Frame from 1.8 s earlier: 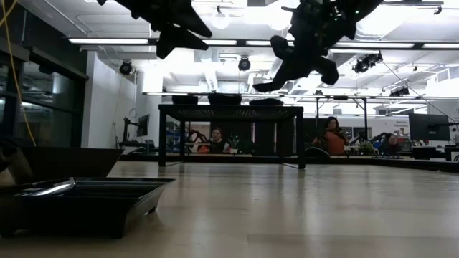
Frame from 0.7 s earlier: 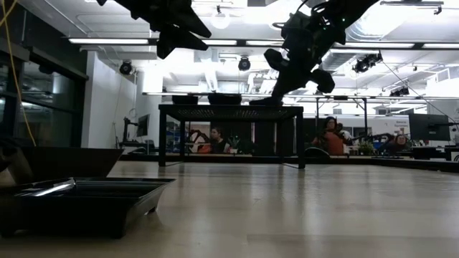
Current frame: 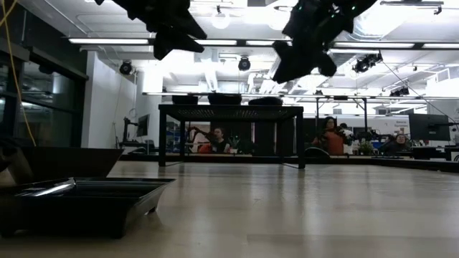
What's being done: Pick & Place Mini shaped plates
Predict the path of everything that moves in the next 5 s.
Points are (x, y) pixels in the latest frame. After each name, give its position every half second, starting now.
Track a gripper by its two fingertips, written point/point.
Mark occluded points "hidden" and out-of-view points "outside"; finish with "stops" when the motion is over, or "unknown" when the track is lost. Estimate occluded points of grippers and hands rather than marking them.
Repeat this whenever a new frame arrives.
robot's left gripper: (202, 48)/(204, 37) (162, 48)/(163, 36) (79, 49)/(75, 34) outside outside outside outside outside outside outside outside
robot's right gripper: (275, 85)/(271, 83) (280, 61)/(277, 61) (296, 62)/(293, 65) (295, 35)/(293, 41) outside outside outside outside outside outside outside

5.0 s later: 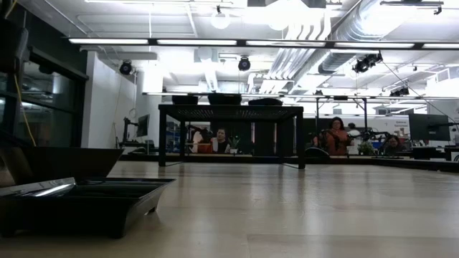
small black shallow dish: hidden hidden (109, 19) (165, 16) (221, 12) (234, 10) (236, 8) (238, 7) stops
robot's left gripper: outside outside (98, 21)/(98, 21) (203, 10)/(203, 9) (214, 11)/(214, 11) outside stops
robot's right gripper: outside outside outside outside outside outside outside (259, 3)/(269, 17) (242, 14)/(257, 34) (237, 1)/(257, 28) (241, 4)/(258, 25)

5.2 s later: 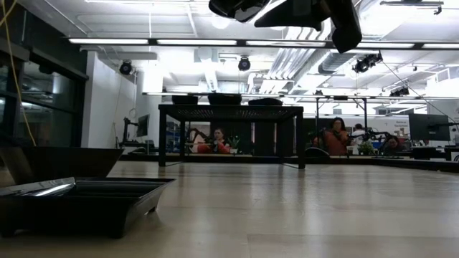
small black shallow dish: (240, 4) (239, 4) (240, 3) (245, 1) (247, 1) (257, 0) hidden (278, 34) (275, 52) (270, 72) (270, 81)
robot's left gripper: outside outside outside outside outside outside outside outside outside (181, 6)/(189, 10) (178, 18)/(182, 27)
robot's right gripper: (241, 8)/(254, 23) (245, 12)/(250, 19) (247, 15)/(247, 15) (246, 12)/(246, 12) (246, 11)/(246, 11) (249, 0)/(249, 0) outside (288, 45)/(288, 45) (282, 61)/(282, 61) (277, 78)/(277, 78) (275, 87)/(276, 87)

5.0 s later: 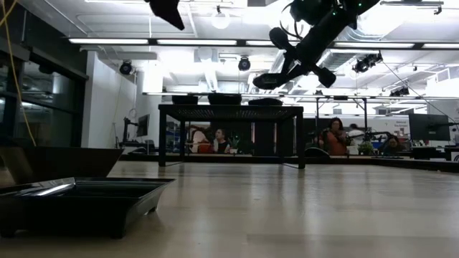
small black shallow dish: (270, 81) (269, 86) (267, 94) (266, 100) stops
robot's left gripper: (178, 18)/(182, 27) (184, 33)/(183, 43) (185, 34)/(183, 44) (185, 34)/(183, 44) (178, 39)/(175, 48) (167, 54)/(155, 57) (101, 68)/(62, 57) (46, 56)/outside (21, 103)/outside (48, 134)/outside (59, 146)/outside
robot's right gripper: (275, 87)/(276, 87) (276, 91)/(276, 91) (276, 92)/(276, 92) (273, 89)/(277, 92) (274, 72)/(279, 77) (295, 30)/(299, 36) (312, 22)/(317, 28) (316, 6)/(320, 13) outside/(322, 6) outside/(325, 0) outside

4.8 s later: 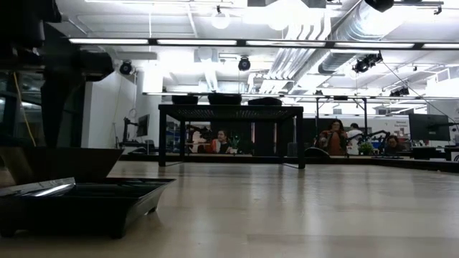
black square bowl: (60, 166) (60, 166) (61, 166) (65, 156) (119, 95) (216, 17) (237, 25) (231, 50) (225, 70) (224, 84) (226, 89)
robot's left gripper: (48, 149)/outside (60, 146)/outside (37, 164)/outside (18, 159)/(13, 160) (66, 93)/(64, 93) (209, 7)/(209, 7) (234, 23)/(234, 23) (228, 49)/(228, 49) (226, 72)/(226, 72) (224, 80)/(224, 80) (225, 88)/(225, 88)
robot's right gripper: outside outside outside outside/(329, 4) outside/(331, 6) outside/(331, 6) outside/(330, 7) (327, 0)/(330, 8) stops

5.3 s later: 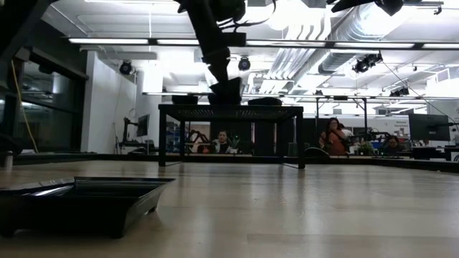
black square bowl: (226, 89) (225, 93) (225, 97) stops
robot's left gripper: (226, 88)/(226, 88) (225, 88)/(225, 88) (223, 89)/(224, 89) (224, 87)/(224, 89) (205, 54)/(202, 52) (183, 1)/outside (131, 10)/outside (119, 38)/(97, 20) (112, 66)/(86, 53) (90, 92)/(40, 68) (37, 115)/outside
robot's right gripper: (326, 4)/(330, 11) (326, 4)/(330, 11) (326, 4)/(330, 11) (327, 5)/(331, 11) (327, 4)/(331, 11) (328, 5)/(332, 12) outside/(334, 2) outside/(346, 0) (366, 29)/(362, 38) (368, 53)/(365, 61) (366, 53)/(364, 59)

